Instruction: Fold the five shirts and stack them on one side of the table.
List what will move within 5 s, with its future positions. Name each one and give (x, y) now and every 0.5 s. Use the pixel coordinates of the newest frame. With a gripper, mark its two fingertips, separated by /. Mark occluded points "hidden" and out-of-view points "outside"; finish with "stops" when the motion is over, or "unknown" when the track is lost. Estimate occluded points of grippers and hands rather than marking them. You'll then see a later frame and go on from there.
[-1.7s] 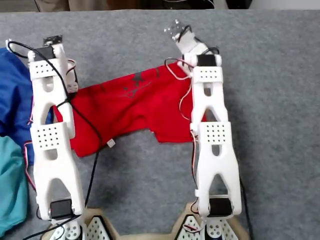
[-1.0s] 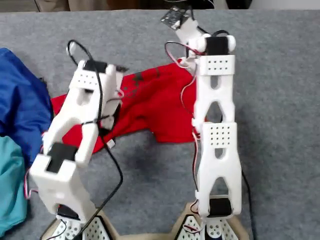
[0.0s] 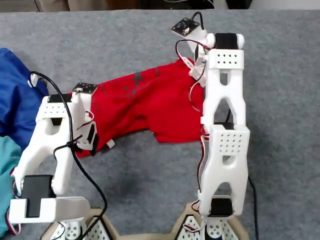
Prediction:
left gripper: (94, 154)/(82, 152) (90, 153)/(78, 152) (87, 152)/(79, 151) (81, 139)/(77, 139) (75, 117)/(71, 117) (71, 126)/(67, 127) (82, 141)/(78, 140) (83, 143)/(78, 143) (80, 142)/(74, 142) (75, 128)/(65, 128) (73, 115)/(62, 116)
right gripper: (202, 89)/(210, 82) (202, 89)/(210, 82) (202, 88)/(210, 81) (202, 88)/(210, 81) (202, 88)/(210, 81) (202, 88)/(210, 81) (202, 88)/(210, 81) (202, 88)/(210, 81) (202, 88)/(210, 81) (202, 88)/(210, 81) (191, 90)/(199, 83)

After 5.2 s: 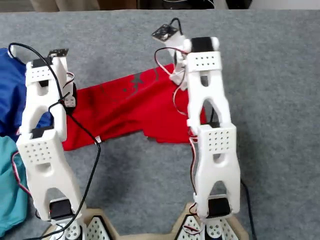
red shirt: (134, 106) (134, 106) (134, 102) (134, 101) (134, 101) (134, 101) (134, 98) (134, 98) (134, 98) (134, 98) (134, 95)
left gripper: (74, 113)/(63, 114) (71, 100)/(63, 101) (73, 92)/(64, 93) (69, 87)/(59, 87) (82, 100)/(72, 100) (101, 119)/(90, 118) (99, 125)/(89, 125) (92, 115)/(82, 115) (85, 105)/(75, 105) (79, 95)/(69, 95) (74, 90)/(65, 90)
right gripper: (184, 92)/(192, 85) (182, 104)/(190, 97) (192, 106)/(199, 99) (195, 98)/(202, 91) (192, 94)/(198, 86) (188, 91)/(194, 82) (190, 87)/(196, 78) (191, 91)/(197, 82) (191, 95)/(198, 87) (194, 100)/(201, 93) (203, 104)/(209, 97)

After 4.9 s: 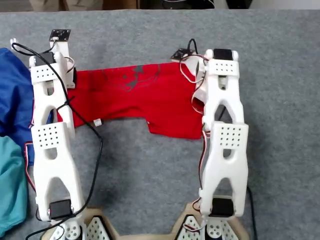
left gripper: (73, 91)/(64, 91) (77, 86)/(67, 87) (89, 100)/(77, 100) (54, 160)/(39, 163) (47, 161)/(33, 165) stops
right gripper: (205, 107)/(211, 101) (194, 90)/(202, 82) (198, 106)/(202, 95) (186, 145)/(185, 133) (184, 137)/(183, 126) (183, 138)/(183, 127) (182, 140)/(182, 132) (183, 134)/(183, 130) (183, 112)/(183, 108) (177, 93)/(177, 89) (173, 84)/(173, 80)

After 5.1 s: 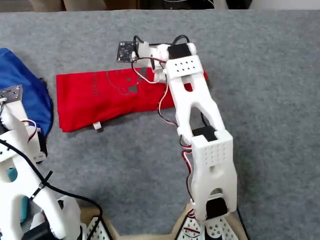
red shirt: (130, 94) (130, 94) (130, 94) (130, 94) (130, 93) (132, 92) (140, 90) (149, 89) (164, 84) (168, 82) (167, 85)
left gripper: (46, 160)/(31, 164) (49, 149)/(36, 152) (55, 133)/(42, 137) (66, 109)/(55, 112) (73, 105)/(64, 108) (78, 103)/(74, 104) (100, 91)/(96, 92) (123, 80)/(119, 80) (166, 85)/(162, 84) (186, 94)/(182, 93) (189, 87)/(177, 86)
right gripper: (173, 83)/(173, 78) (173, 91)/(175, 83) (173, 95)/(177, 86) (177, 88)/(183, 80) (178, 86)/(185, 79) (184, 84)/(190, 77) (210, 74)/(218, 67) (236, 64)/(245, 57) (260, 64)/(270, 58) (265, 64)/(274, 58) (263, 64)/(274, 59)

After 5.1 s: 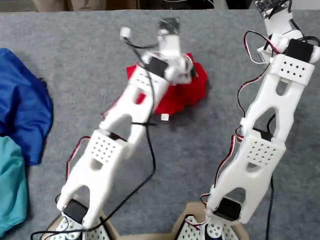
red shirt: (167, 85) (169, 86) (170, 91) (169, 91) (169, 91) (166, 90) (164, 89) stops
left gripper: (190, 85)/(175, 85) (169, 74)/(155, 77) (191, 104)/(182, 104) (180, 81)/(167, 82) (161, 81)/(150, 84) (150, 81)/(139, 84) (145, 77)/(133, 81) (135, 68)/(122, 71) (120, 73)/(105, 74) (85, 123)/(69, 126) (73, 139)/(57, 143)
right gripper: (263, 64)/(274, 59) (263, 64)/(274, 59) (264, 64)/(274, 58) (263, 64)/(274, 59) (223, 72)/(233, 66) (197, 88)/(206, 81) (197, 93)/(206, 86) (203, 80)/(213, 75) (208, 111)/(220, 108) (208, 121)/(221, 124) (199, 114)/(210, 119)

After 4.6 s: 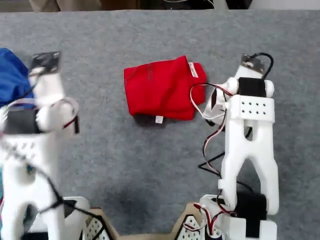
red shirt: (164, 89) (164, 88) (164, 87) (164, 87) (165, 87) (176, 91) (231, 107) (285, 124) (308, 155) (319, 184) (319, 185)
left gripper: (78, 135)/(61, 139) (72, 139)/(56, 144) (67, 144)/(52, 149) (62, 148)/(49, 152) stops
right gripper: (208, 121)/(221, 126) (197, 112)/(207, 118) (186, 102)/(194, 109) (178, 95)/(183, 102) (182, 97)/(185, 100) (196, 101)/(199, 104) (250, 122)/(253, 125) (304, 143)/(307, 147) outside outside outside

